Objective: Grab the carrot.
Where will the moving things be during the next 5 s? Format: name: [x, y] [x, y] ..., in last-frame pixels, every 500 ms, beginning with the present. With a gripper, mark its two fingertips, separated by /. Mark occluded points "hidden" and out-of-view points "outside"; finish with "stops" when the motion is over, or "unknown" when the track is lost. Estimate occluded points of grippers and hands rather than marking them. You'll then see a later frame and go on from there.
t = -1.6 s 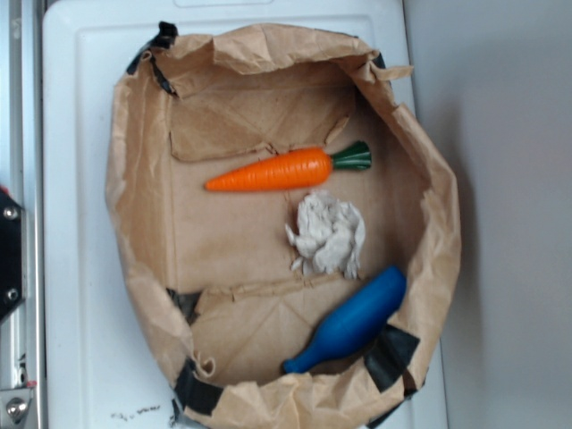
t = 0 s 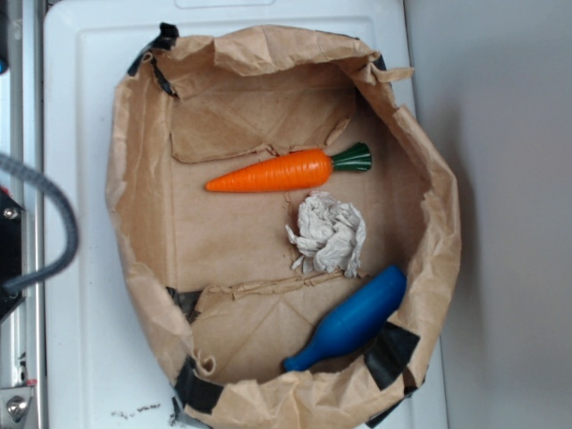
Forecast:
crumpled white paper: [327, 234] [327, 234] [327, 234] [327, 234] [327, 234] [327, 234] [327, 234] [330, 235] [345, 239] [343, 238] [341, 238]
black robot gripper: outside [147, 174]/[156, 76] [223, 219]/[232, 118] [248, 235]/[255, 133] [248, 235]/[256, 134] [262, 234]/[270, 137] [286, 232]/[295, 143] [292, 232]/[300, 146] [259, 235]/[267, 149] [250, 237]/[258, 150] [250, 237]/[258, 150]

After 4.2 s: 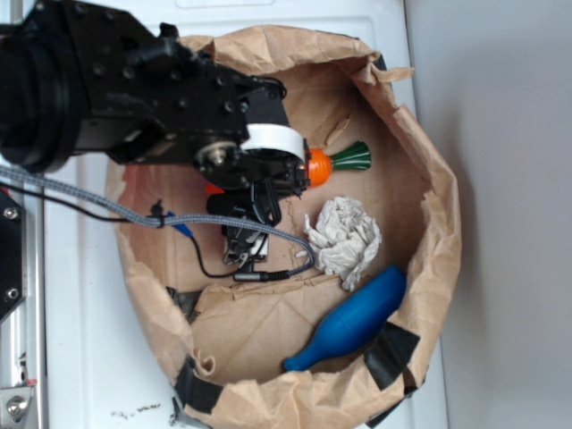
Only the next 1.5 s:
black robot gripper: [249, 237]/[257, 150] [250, 237]/[258, 150] [254, 228]/[261, 154] [264, 206]/[268, 164]

